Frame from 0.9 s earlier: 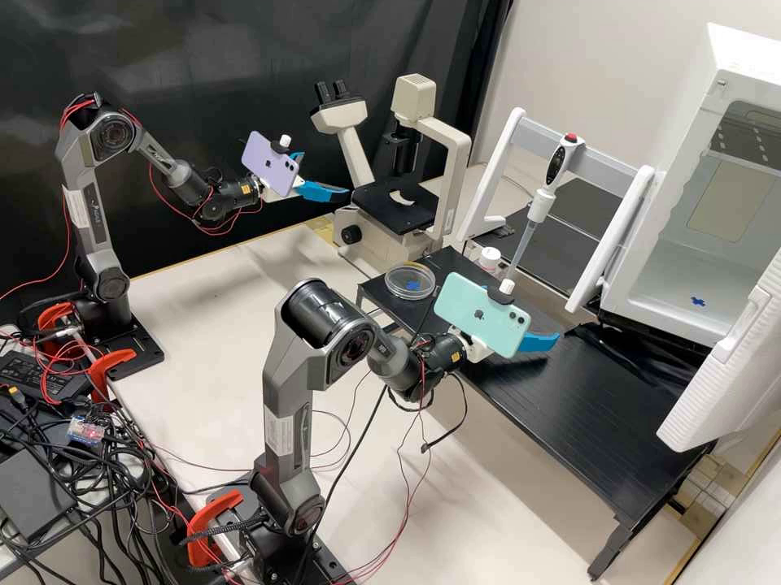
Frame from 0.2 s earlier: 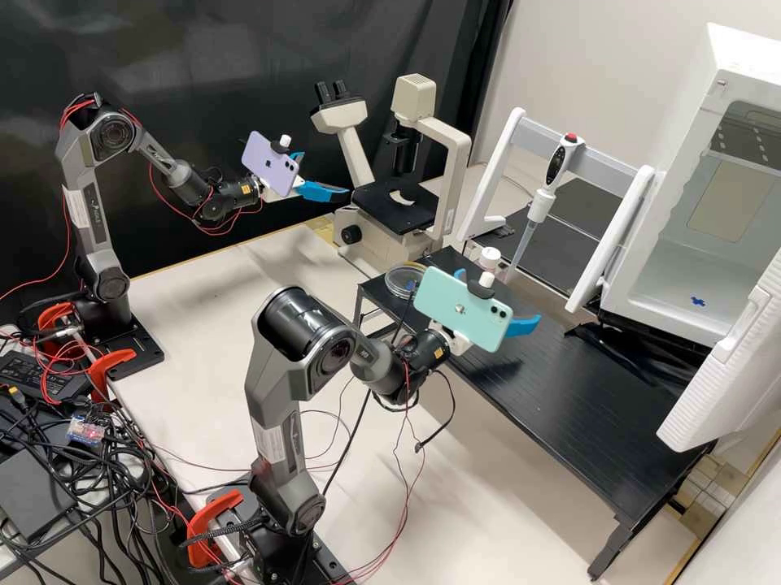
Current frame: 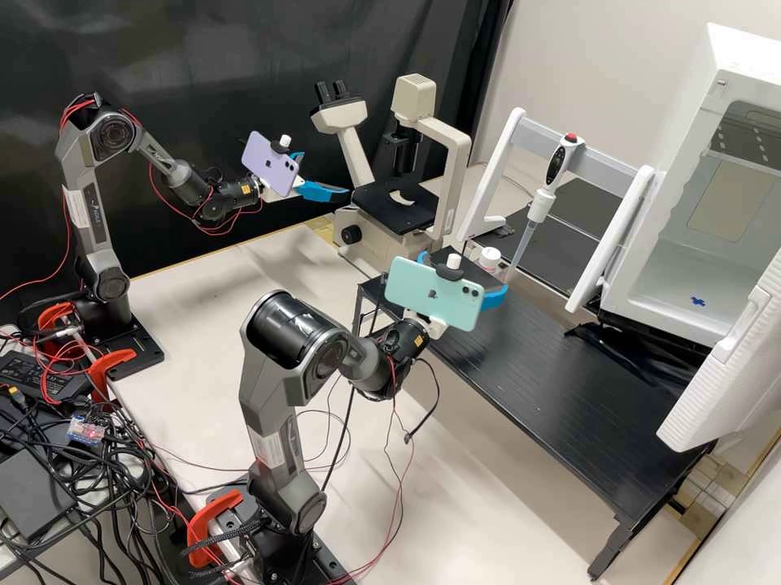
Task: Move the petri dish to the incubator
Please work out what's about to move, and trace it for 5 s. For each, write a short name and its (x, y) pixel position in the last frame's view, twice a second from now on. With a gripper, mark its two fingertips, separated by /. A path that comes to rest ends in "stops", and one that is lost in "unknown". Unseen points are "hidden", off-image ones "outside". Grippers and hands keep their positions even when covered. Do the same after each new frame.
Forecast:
robot's right gripper: (500, 292)/(430, 261) (447, 279)/(375, 264) (433, 283)/(388, 273) (438, 286)/(393, 274) (440, 287)/(395, 275) (442, 290)/(397, 277) (517, 327)/(474, 304) (632, 376)/(589, 339) (705, 355)/(659, 316) (737, 336)/(693, 298) (743, 321)/(699, 287)

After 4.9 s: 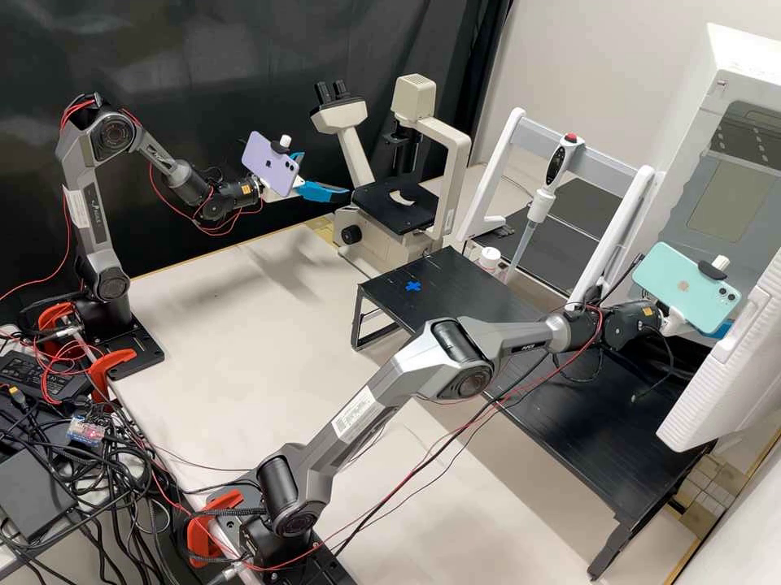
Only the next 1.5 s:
robot's right gripper: (743, 323)/(699, 288) (737, 316)/(694, 283) (740, 332)/(674, 280) (716, 334)/(650, 279)

